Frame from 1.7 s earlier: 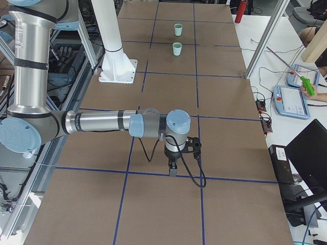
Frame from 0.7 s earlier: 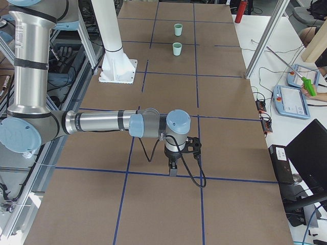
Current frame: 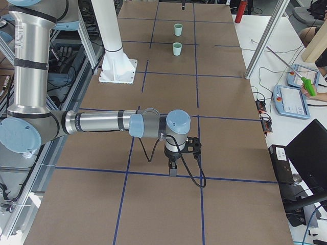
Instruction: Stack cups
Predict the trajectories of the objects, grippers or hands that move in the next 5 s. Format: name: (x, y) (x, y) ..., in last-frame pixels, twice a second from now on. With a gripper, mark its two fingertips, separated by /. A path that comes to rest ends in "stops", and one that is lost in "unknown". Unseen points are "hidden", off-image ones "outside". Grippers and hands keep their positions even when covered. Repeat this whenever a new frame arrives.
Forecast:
pale green cup: (178, 30) (178, 30) (178, 30) (179, 28) (182, 24) (184, 19) (185, 20) (183, 27) (182, 34) (180, 38) (179, 39)
robot's left gripper: (181, 10)/(180, 14) (179, 19)/(179, 23) (177, 23)/(177, 28) (176, 27)/(176, 29) (176, 28)/(176, 28) (179, 19)/(179, 19) (185, 16)/(185, 16) (182, 31)/(182, 31) (179, 36)/(179, 36) stops

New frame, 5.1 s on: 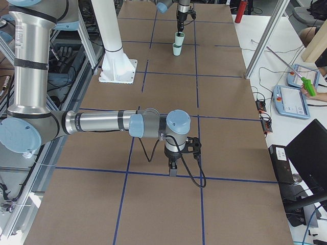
pale green cup: (179, 39) (178, 43) (177, 46) stops
robot's left gripper: (176, 37)/(177, 37) (176, 38)/(176, 38) (175, 37)/(176, 39) (176, 32)/(177, 37) (186, 20)/(186, 24) (191, 6)/(190, 11) outside/(186, 1) outside stops

